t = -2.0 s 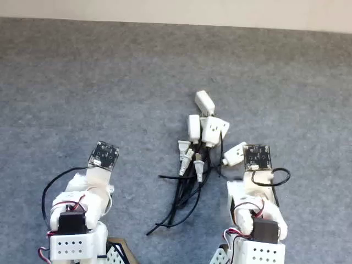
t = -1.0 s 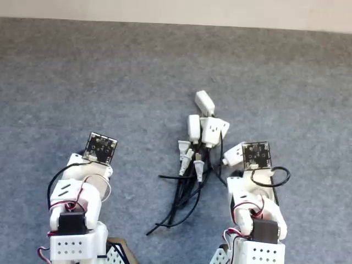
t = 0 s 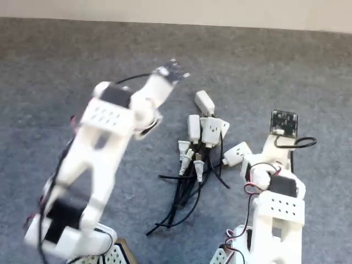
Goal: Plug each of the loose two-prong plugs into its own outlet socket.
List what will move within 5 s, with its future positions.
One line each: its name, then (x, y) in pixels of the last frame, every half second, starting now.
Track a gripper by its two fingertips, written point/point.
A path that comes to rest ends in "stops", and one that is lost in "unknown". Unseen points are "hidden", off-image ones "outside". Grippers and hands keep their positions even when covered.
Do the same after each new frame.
white outlet socket with black cord: (194, 129) (194, 129) (195, 130) (191, 125) (185, 115) (179, 101) stops
left gripper: (137, 124)/(145, 129) (157, 126)/(167, 131) (177, 127)/(189, 133) (183, 123)/(196, 129) (177, 115)/(189, 119) (163, 101)/(175, 104) (146, 92)/(159, 94) (162, 100)/(175, 106) (172, 103)/(186, 113) (164, 94)/(179, 100) (169, 100)/(183, 100)
right gripper: (255, 170)/(262, 172) (249, 172)/(255, 173) (242, 174)/(249, 175) (238, 175)/(245, 175) (237, 176)/(244, 176) (234, 179)/(240, 179) stops

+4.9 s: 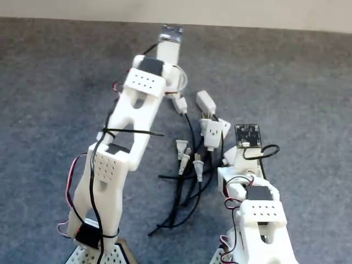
white outlet socket with black cord: (179, 101) (179, 101) (164, 95) hidden hidden (131, 164) (129, 176) (127, 175) (127, 169) (129, 176) (130, 199)
left gripper: (168, 99)/(183, 100) (172, 102)/(185, 102) (158, 94)/(171, 95) (110, 71)/(123, 74) (119, 114)/(127, 123) (129, 156)/(131, 171) (126, 168)/(128, 183) (112, 170)/(114, 181) (105, 168)/(107, 175) (108, 174)/(109, 180) (110, 194)/(111, 201)

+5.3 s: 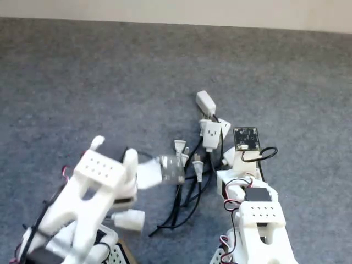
white outlet socket with black cord: (129, 220) (128, 228) (127, 228) hidden (127, 155) (131, 156) (137, 158) (139, 158) stops
left gripper: (111, 213)/(111, 220) (117, 219)/(115, 230) (126, 219)/(124, 235) (125, 201)/(124, 216) (124, 163)/(126, 177) (131, 149)/(134, 164) (139, 150)/(142, 166) (141, 150)/(145, 166) (144, 150)/(148, 166) (145, 150)/(150, 167) (109, 109)/(125, 114)

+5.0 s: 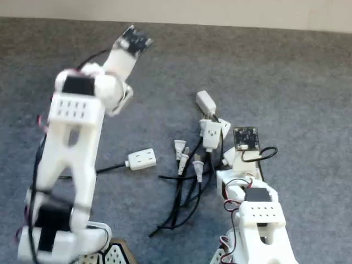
white two-prong plug with black cord: (199, 168) (199, 168) hidden hidden hidden hidden hidden hidden (197, 150) (178, 155) (145, 159)
left gripper: (109, 109)/(125, 114) (90, 154)/(125, 156) (88, 167)/(123, 166) (87, 166)/(122, 163) (87, 166)/(122, 164) (87, 166)/(122, 164) (87, 167)/(122, 164) (86, 167)/(122, 165) (86, 167)/(122, 169) (90, 156)/(127, 166) (100, 134)/(138, 147)
right gripper: (230, 180)/(237, 180) (204, 172)/(216, 169) (195, 175)/(209, 171) (194, 177)/(207, 173) (197, 176)/(208, 172) (200, 175)/(209, 172) (203, 173)/(210, 171) (203, 166)/(210, 164) (198, 161)/(206, 159) (181, 165)/(188, 162) (150, 169)/(156, 164)

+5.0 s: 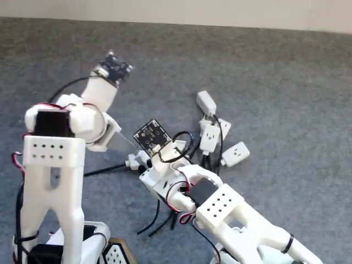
white two-prong plug with black cord: (145, 159) (143, 158) (142, 158) (146, 154) (151, 152) hidden hidden hidden hidden hidden (148, 154)
left gripper: (100, 134)/(138, 147) (103, 138)/(141, 146) (106, 142)/(143, 145) (101, 139)/(140, 141) (84, 131)/(120, 132) (34, 113)/(69, 106) (11, 120)/(43, 110) (12, 120)/(44, 111) (12, 120)/(45, 111) (23, 113)/(57, 106) (34, 105)/(70, 102)
right gripper: (150, 169)/(156, 164) (149, 167)/(155, 163) (148, 166)/(154, 161) (152, 163)/(158, 158) (155, 160)/(161, 156) (151, 155)/(157, 151) (148, 154)/(154, 150) (148, 156)/(154, 152) (149, 156)/(155, 151) (144, 152)/(154, 146) (140, 149)/(154, 142)

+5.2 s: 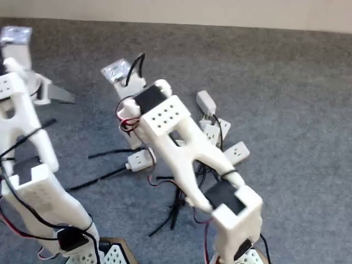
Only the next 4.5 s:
white outlet socket with black cord: (141, 160) (141, 160) (141, 160) (123, 136) (102, 116) (70, 110) (38, 105) (32, 104) stops
white two-prong plug with black cord: (148, 154) (148, 154) (149, 156) (132, 131) (113, 111) (82, 108) (52, 104) (46, 104) (47, 105) (48, 106)
left gripper: (39, 102)/(75, 100) (88, 128)/(110, 146) (132, 150)/(137, 183) (116, 128)/(124, 150) (97, 110)/(107, 122) (65, 105)/(76, 118) (32, 100)/(44, 113) (55, 102)/(68, 116) (92, 106)/(106, 120) (129, 110)/(144, 124)
right gripper: (139, 148)/(153, 140) (187, 135)/(203, 129) (203, 182)/(218, 177) (203, 184)/(218, 179) (203, 186)/(218, 180) (203, 186)/(218, 181) (203, 187)/(218, 181) (216, 182)/(231, 179) (233, 176)/(248, 175) (250, 171)/(264, 172)

